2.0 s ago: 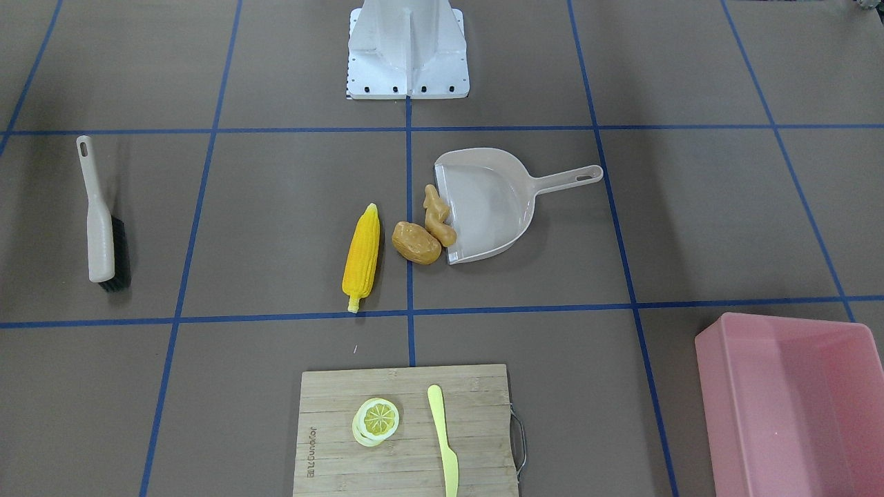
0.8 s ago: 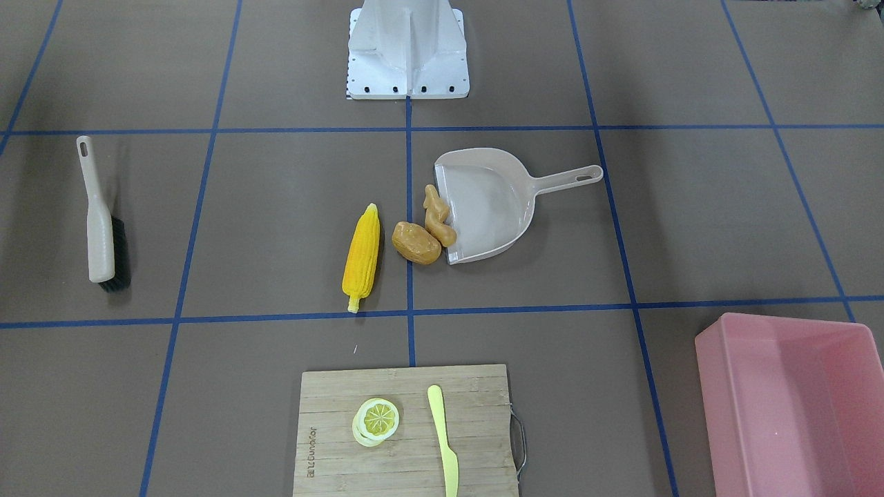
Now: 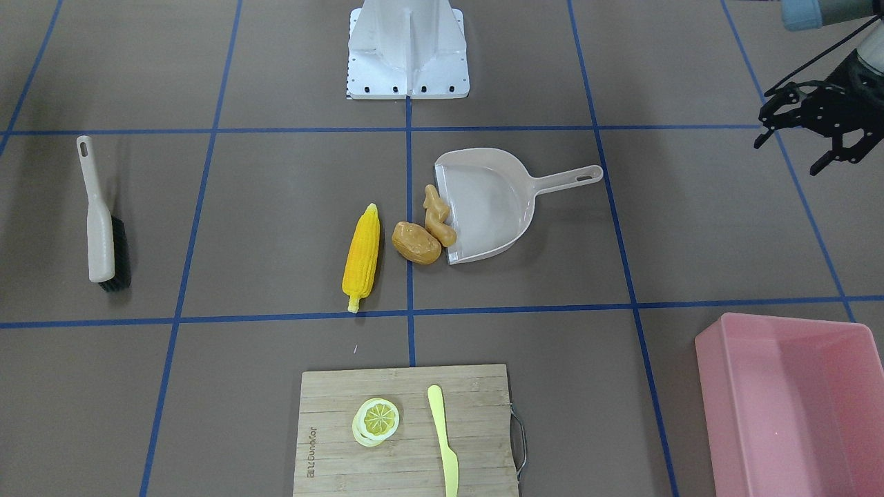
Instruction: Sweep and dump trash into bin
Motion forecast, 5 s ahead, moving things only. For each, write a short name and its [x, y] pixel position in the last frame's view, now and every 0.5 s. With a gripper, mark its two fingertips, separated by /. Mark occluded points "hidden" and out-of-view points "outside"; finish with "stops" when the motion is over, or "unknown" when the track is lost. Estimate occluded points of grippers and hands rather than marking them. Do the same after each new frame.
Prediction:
white hand brush: [101, 222] [101, 222] [101, 222] [101, 222] [101, 222] [94, 226] [90, 231] [117, 242] [156, 246] [212, 240] [241, 243]
robot's left gripper: [819, 174]/[765, 149] [708, 160]/[672, 121] [622, 173]/[598, 133] [594, 178]/[573, 138] [591, 193]/[572, 155] [585, 201]/[568, 163] [579, 200]/[564, 164] [578, 201]/[564, 165] [580, 201]/[566, 170] [580, 199]/[570, 175] [579, 195]/[572, 180]
robot's right gripper: outside outside [86, 167]/[29, 179] [109, 155]/[58, 171] [118, 163]/[69, 180] [113, 170]/[89, 178] [89, 175]/[74, 180] [97, 180]/[80, 185] [181, 189]/[164, 192] [226, 181]/[209, 182] [250, 172]/[233, 171]

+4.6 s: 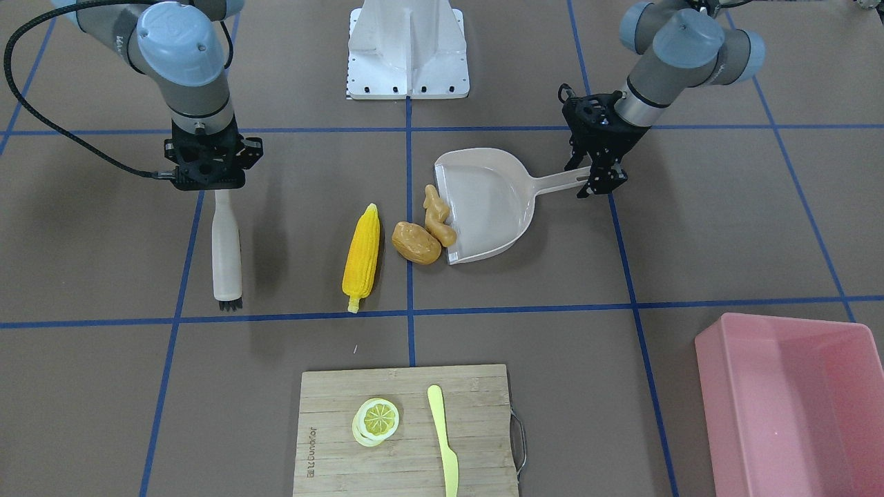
white hand brush: [225, 239] [245, 244] [266, 250] [292, 252] [346, 241] [399, 230] [429, 217] [440, 211] [423, 213] [380, 223] [347, 228]
yellow corn cob: [362, 257] [362, 257] [362, 257] [367, 255] [390, 247] [414, 239] [444, 232] [450, 231] [422, 230] [389, 225] [376, 222]
brown potato: [416, 243] [416, 243] [416, 243] [418, 242] [430, 239] [442, 235] [471, 230] [488, 232] stops
tan ginger root: [438, 217] [438, 217] [438, 217] [439, 216] [446, 211] [453, 206] [469, 194] [482, 196] stops
robot's right gripper: [232, 178]/[216, 179] [255, 171]/[238, 170] [274, 187]/[258, 186] [308, 202]/[294, 202] [352, 201]/[339, 202] [403, 178]/[389, 178] [434, 165]/[420, 167] [455, 160]/[441, 161] [448, 155]/[434, 157] [380, 166]/[366, 168] [321, 175]/[306, 176]

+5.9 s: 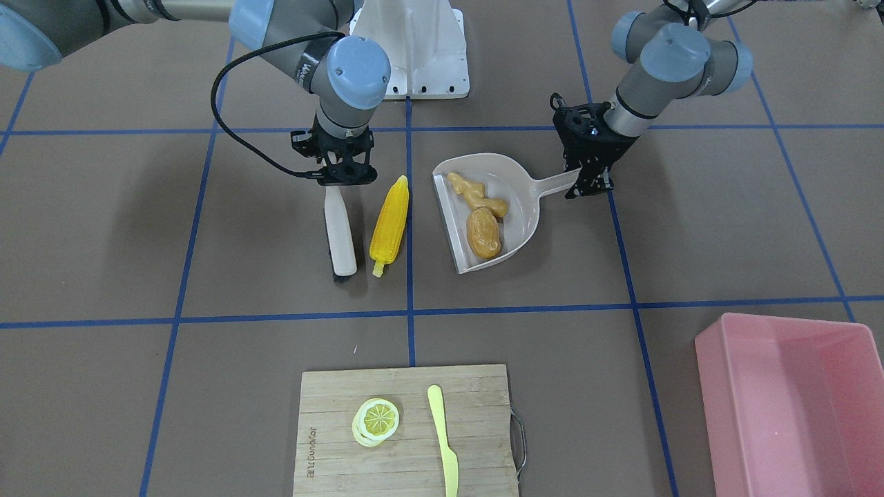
white hand brush: [337, 221] [391, 221] [420, 218] [446, 214] [434, 222] [419, 230] [404, 239] [315, 243] [206, 228] [144, 206] [129, 197]
white dustpan: [497, 207] [497, 207] [497, 207] [497, 207] [495, 206] [492, 204] [489, 203] [480, 195] [528, 204] [698, 233] [831, 274]
yellow corn cob: [391, 225] [418, 223] [444, 217] [469, 212] [468, 209] [464, 207] [461, 205] [452, 196] [501, 208] [681, 245] [824, 305]
brown potato: [483, 233] [482, 233] [494, 230] [507, 225] [508, 222] [507, 219] [507, 216] [499, 208] [551, 216] [722, 231] [848, 273]
tan ginger root: [477, 195] [475, 195] [479, 192] [483, 188] [482, 185] [481, 183] [480, 180] [468, 173] [509, 179] [662, 205] [791, 255]
robot's left gripper: [567, 193]/[566, 193] [566, 193]/[565, 192] [565, 193]/[565, 192] [566, 193]/[566, 192] [565, 193]/[565, 192] [564, 192]/[563, 191] [559, 189]/[558, 189] [549, 183]/[549, 183] [579, 183]/[579, 183] [756, 184]/[755, 183] outside
robot's right gripper: [332, 161]/[318, 161] [386, 169]/[373, 171] [423, 171]/[410, 173] [449, 167]/[436, 169] [470, 154]/[457, 157] [455, 166]/[442, 168] [424, 182]/[410, 184] [346, 186]/[332, 187] [229, 177]/[214, 178] [167, 140]/[153, 141] [146, 141]/[132, 141]

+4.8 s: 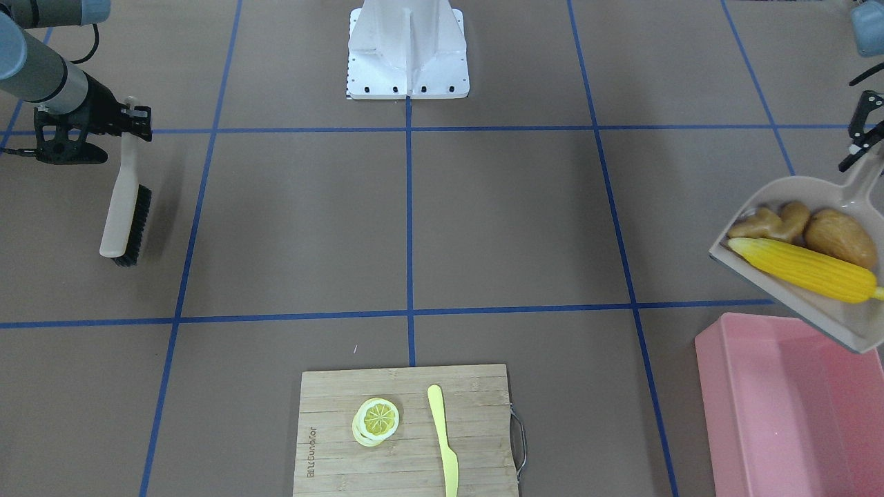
white dustpan: [818, 251] [844, 298] [870, 346] [875, 353] [858, 318] [855, 306] [865, 316] [877, 322] [857, 322] [797, 315] [676, 268]
yellow corn cob: [809, 269] [839, 342] [869, 415] [864, 461] [821, 479] [802, 487] [804, 486] [796, 485] stops
brown potato: [840, 240] [857, 307] [875, 373] [878, 394] [864, 367] [838, 353] [799, 351] [790, 355] [787, 358] hidden [787, 358]
tan ginger root: [771, 222] [811, 289] [852, 356] [857, 370] [825, 328] [809, 327] [808, 363] [786, 399] [772, 420] stops
robot's left gripper: [857, 181]/[856, 180] outside outside outside outside outside outside outside outside outside [754, 249]/[754, 249]
robot's right gripper: [152, 137]/[137, 138] [146, 144]/[132, 144] [149, 152]/[135, 152] [167, 152]/[122, 152] [154, 161]/[105, 161] [107, 177]/[58, 174] [49, 188]/outside outside outside outside outside

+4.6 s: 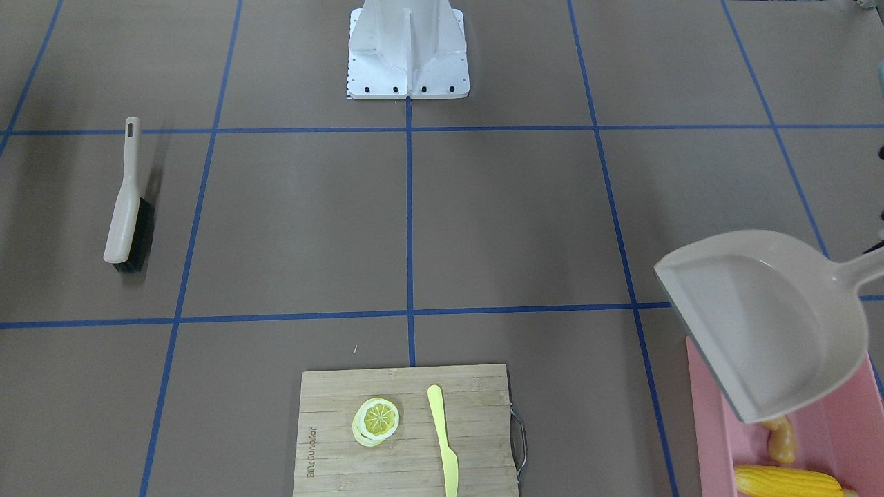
white dustpan: [783, 313] [644, 254] [590, 240] [548, 233] [506, 225] stops
robot's left gripper: outside [729, 245]/[729, 244] [630, 224]/[630, 223] [581, 218]/[581, 217] [567, 212]/[567, 211] [585, 224]/[575, 184] [748, 191]/[710, 154] outside/[883, 130] outside outside outside

